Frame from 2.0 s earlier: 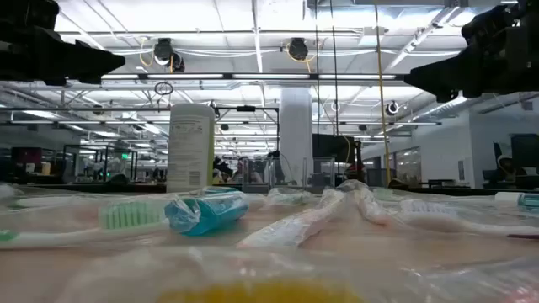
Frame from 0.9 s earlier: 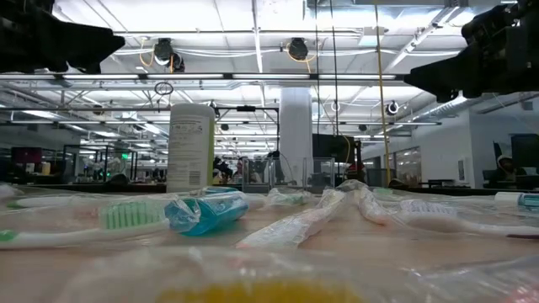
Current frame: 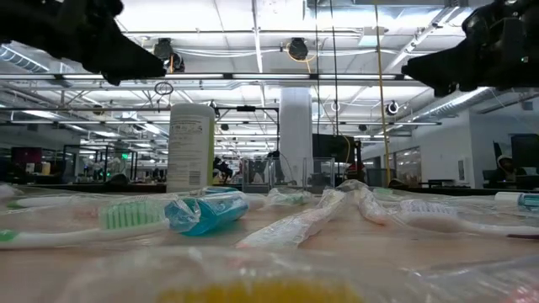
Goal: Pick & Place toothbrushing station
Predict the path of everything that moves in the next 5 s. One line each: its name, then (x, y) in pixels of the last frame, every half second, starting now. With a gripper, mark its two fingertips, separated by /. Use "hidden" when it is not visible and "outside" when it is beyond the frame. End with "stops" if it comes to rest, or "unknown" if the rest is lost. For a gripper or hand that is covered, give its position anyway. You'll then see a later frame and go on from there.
wrapped white and green toothbrush: (86, 201) (86, 201) (86, 201) (92, 201) (99, 201) (104, 200) (103, 200) (104, 200) (112, 200) (129, 196) (167, 171)
robot's left gripper: (167, 74)/(164, 67) (161, 144)/(157, 140) (155, 175)/(150, 174) (162, 184)/(157, 182) (169, 202)/(164, 202) (212, 163)/(212, 158) (176, 198)/(174, 196) (184, 190)/(180, 187) (174, 208)/(168, 210) (174, 221)/(171, 223) (231, 150)/(232, 150)
robot's right gripper: (409, 70)/(404, 75) (407, 83)/(402, 90) (406, 94)/(401, 100) stops

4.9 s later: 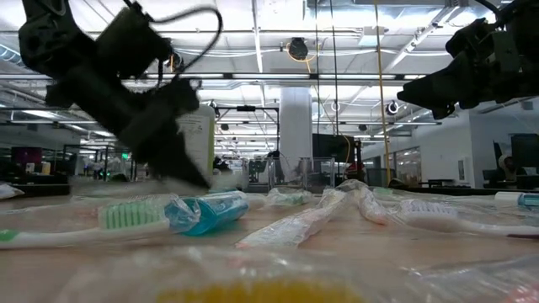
wrapped white and green toothbrush: (153, 187) (220, 107) (266, 98) (276, 122) (271, 144) (267, 153) (261, 154) stops
robot's left gripper: (214, 179)/(215, 179) (256, 58)/(256, 57) (290, 77)/(290, 77) (288, 110)/(289, 110) (290, 113)/(292, 113) (290, 120)/(292, 121) (268, 114)/(270, 115) (255, 122)/(257, 123) (239, 140)/(251, 142) (223, 163)/(224, 168) (215, 171)/(208, 177)

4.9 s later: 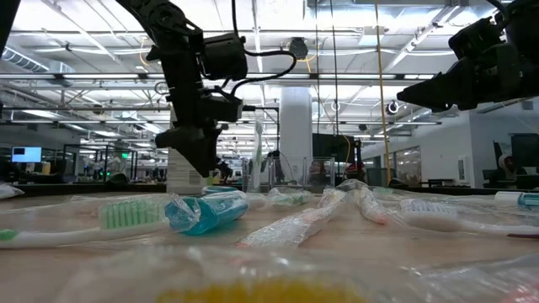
small teal toothpaste tube: (219, 192) (219, 192) (240, 192) (242, 191) (290, 106) (277, 133) (280, 151) (282, 166) (282, 173) stops
robot's left gripper: (213, 170)/(207, 176) (214, 185)/(205, 193) (218, 200)/(209, 208) (230, 187)/(226, 193) (279, 91)/(274, 98) (272, 118)/(266, 122) (276, 139)/(269, 143) (284, 136)/(270, 145) (293, 121)/(281, 135) (269, 55)/(272, 64) (215, 39)/(217, 36)
robot's right gripper: (406, 98)/(401, 101) (406, 98)/(401, 101) (406, 99)/(401, 102) (406, 99)/(401, 102) (406, 99)/(401, 102) (407, 99)/(401, 102) (406, 100)/(401, 103) (406, 101)/(401, 104) (406, 101)/(401, 104) (404, 86)/(398, 90) (403, 44)/(399, 49)

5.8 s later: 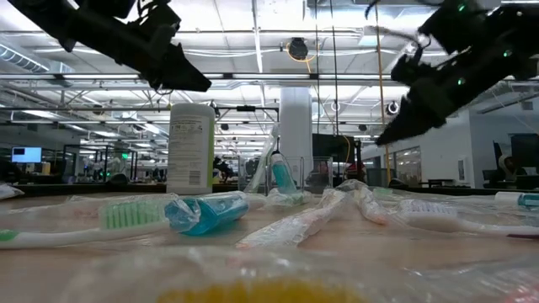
wrapped white and green toothbrush: (433, 198) (433, 198) (424, 195) (383, 148) (325, 92) (304, 116) (310, 146) (315, 157) (307, 160) stops
robot's left gripper: (209, 88)/(212, 84) (211, 82)/(213, 79) (213, 76)/(215, 75) (214, 73)/(216, 73) (217, 60)/(220, 58) (217, 60)/(220, 58) (217, 60)/(220, 58) (217, 61)/(220, 58) (217, 62)/(220, 59) (214, 74)/(217, 69) (192, 112)/(196, 105)
robot's right gripper: (378, 145)/(380, 146) (389, 188)/(393, 185) (381, 193)/(383, 192) (326, 110)/(327, 111) (305, 51)/(306, 51) (295, 93)/(296, 93) (293, 116)/(296, 116) (306, 121)/(311, 120) (307, 126)/(318, 122) (307, 91)/(318, 84) (328, 103)/(335, 97)

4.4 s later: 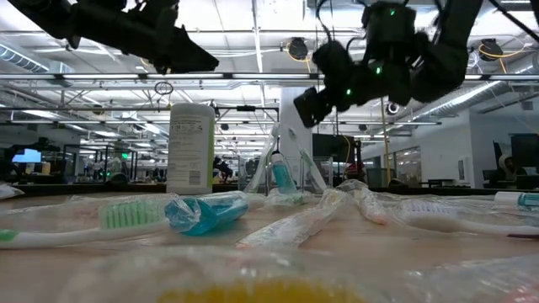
robot's left gripper: (216, 68)/(219, 63) (197, 107)/(201, 100) (143, 149)/(151, 141) (75, 181)/(86, 168) outside outside outside/(10, 175) outside outside outside outside
robot's right gripper: (305, 101)/(316, 95) (322, 98)/(330, 91) (337, 115)/(344, 109) (336, 114)/(344, 109) (333, 118)/(339, 113) (332, 117)/(338, 112) (330, 114)/(337, 111) (325, 114)/(331, 112) (325, 114)/(331, 112) (325, 114)/(330, 110) (323, 111)/(328, 107)

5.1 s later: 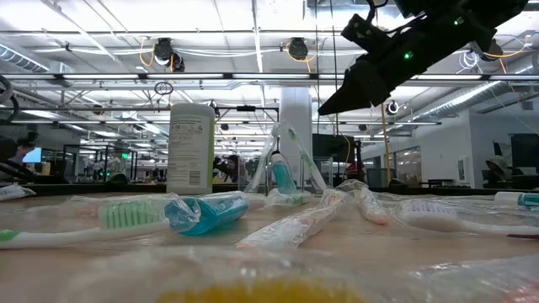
wrapped blue toothbrush: (4, 194) (4, 194) (7, 194) (146, 116) (269, 44) (285, 44) (289, 47) (291, 61) (292, 78) (296, 100) (297, 105)
robot's left gripper: outside outside outside (132, 114)/(134, 113) (249, 62)/(250, 62) (267, 60)/(268, 59) (267, 65)/(271, 61) (274, 67)/(277, 63) (291, 55)/(293, 49) (291, 64)/(293, 58) (294, 82)/(295, 77)
robot's right gripper: (323, 110)/(327, 107) (322, 110)/(327, 106) (322, 110)/(327, 106) (308, 94)/(310, 97) (298, 62)/(299, 74) (306, 22)/(304, 38) (306, 24)/(306, 26) (303, 50)/(303, 51) (302, 60)/(302, 61) (304, 80)/(304, 81) (303, 70)/(303, 71)

